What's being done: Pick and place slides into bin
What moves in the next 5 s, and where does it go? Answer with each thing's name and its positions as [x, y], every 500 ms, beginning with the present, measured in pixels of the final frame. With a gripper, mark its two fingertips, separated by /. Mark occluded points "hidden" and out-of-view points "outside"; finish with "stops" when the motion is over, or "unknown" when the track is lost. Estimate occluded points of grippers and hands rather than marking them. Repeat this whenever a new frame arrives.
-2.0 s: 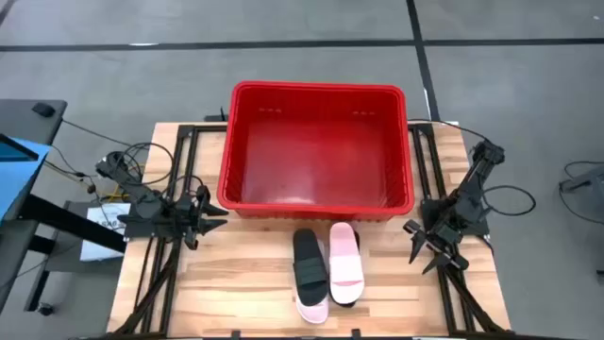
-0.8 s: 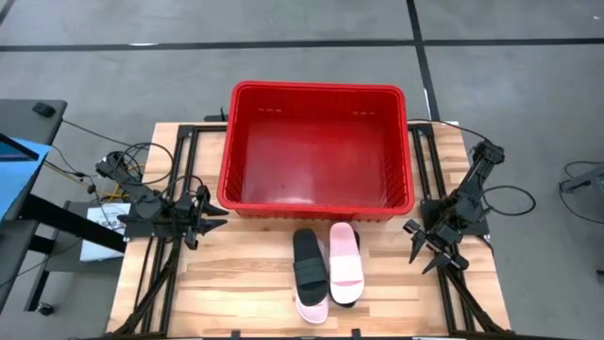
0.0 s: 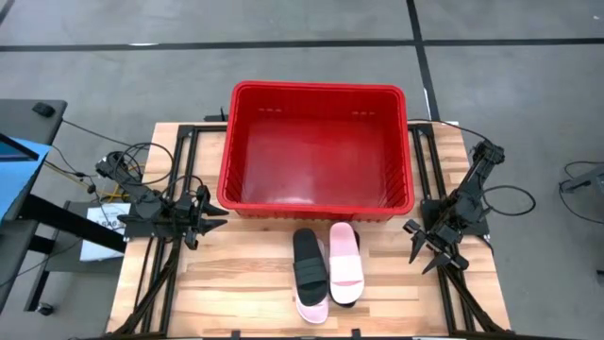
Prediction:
robot's left gripper: [228, 214]/[227, 221] [228, 214]/[227, 221] [227, 217]/[224, 224] [186, 194]/[178, 199] [220, 216]/[217, 226] [256, 243]/[254, 253] [285, 254]/[284, 264] [299, 256]/[301, 265] [303, 279]/[304, 288] [300, 281]/[301, 290] [306, 289]/[304, 302]

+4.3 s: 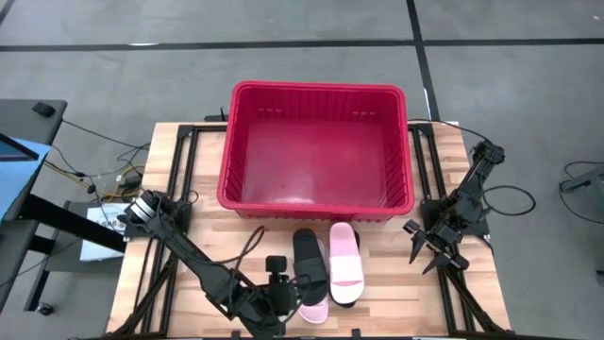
black slide sandal: [310, 267] [310, 267] [310, 267] [310, 267] [310, 267] [310, 267] [309, 267] [308, 267] [308, 267] [304, 276] [300, 285]
robot's left gripper: [301, 285]/[301, 294] [303, 281]/[302, 291] [312, 307]/[309, 321] [314, 312]/[311, 325] [314, 301]/[311, 314] [313, 296]/[310, 309] [314, 298]/[311, 310] [313, 298]/[312, 303] [308, 305]/[308, 306] [297, 302]/[297, 303] [296, 315]/[296, 316]

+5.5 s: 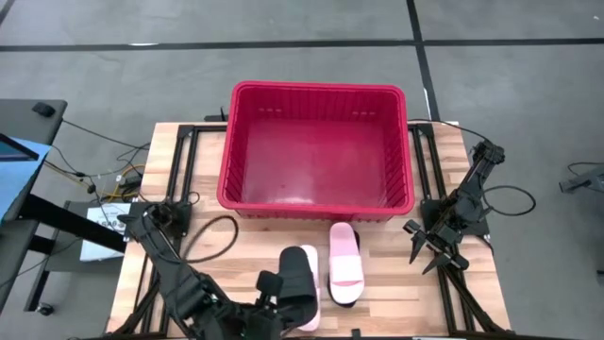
black slide sandal: [296, 288] [297, 237] [310, 166] [306, 127] [303, 134] [300, 139] [297, 141] [295, 146] stops
robot's left gripper: [291, 322]/[291, 323] [287, 277]/[287, 278] [305, 197]/[305, 198] [302, 150]/[302, 150] [299, 151]/[299, 152] [295, 157]/[294, 157] [290, 161]/[290, 162] [288, 166]/[288, 166] [290, 172]/[290, 173] stops

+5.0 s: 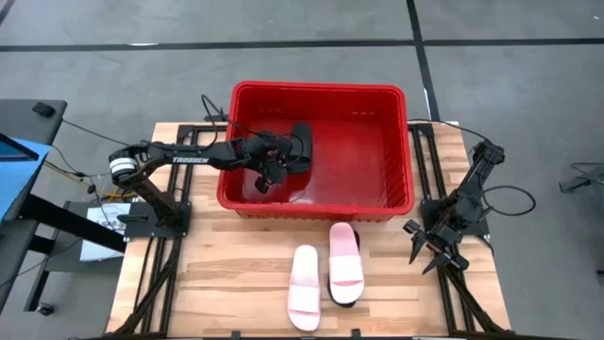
robot's left gripper: [292, 170]/[292, 170] [289, 172]/[289, 173] [290, 172]/[288, 174] [288, 173]/[287, 176] [289, 175]/[287, 177] [291, 172]/[286, 178] [288, 165]/[284, 173] [291, 170]/[287, 178] [294, 151]/[291, 160] [292, 109]/[295, 121] [255, 134]/[253, 148]

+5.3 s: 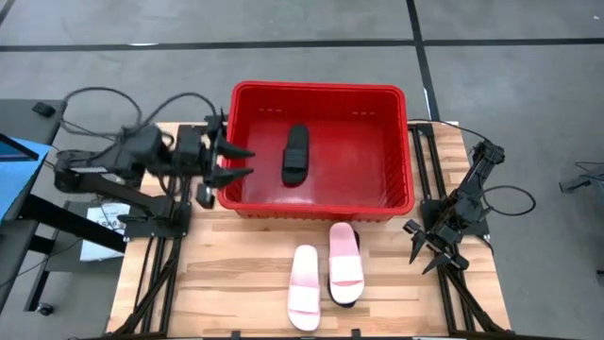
robot's left gripper: [255, 153]/[254, 167] [261, 203]/[259, 218] [226, 220]/[220, 233] [216, 222]/[209, 234] [218, 210]/[214, 222] [219, 206]/[215, 217] stops
robot's right gripper: [422, 274]/[411, 264] [422, 274]/[411, 264] [422, 274]/[411, 264] [422, 274]/[411, 264] [422, 273]/[411, 264] [422, 274]/[411, 264] [426, 272]/[414, 262] [442, 254]/[426, 248] [440, 238]/[424, 232] [441, 234]/[428, 222] [419, 246]/[409, 232]

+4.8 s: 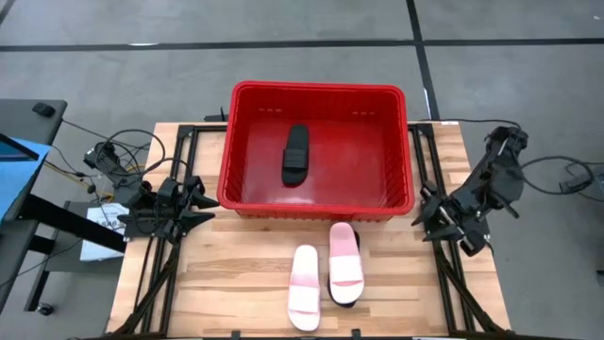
robot's right gripper: [422, 241]/[412, 228] [412, 253]/[403, 240] [394, 273]/[388, 260] [379, 277]/[375, 265] [363, 277]/[361, 265] [353, 266]/[352, 254] [356, 262]/[354, 249] [356, 262]/[354, 250] [350, 268]/[348, 256] [352, 270]/[351, 258] [357, 275]/[354, 264]

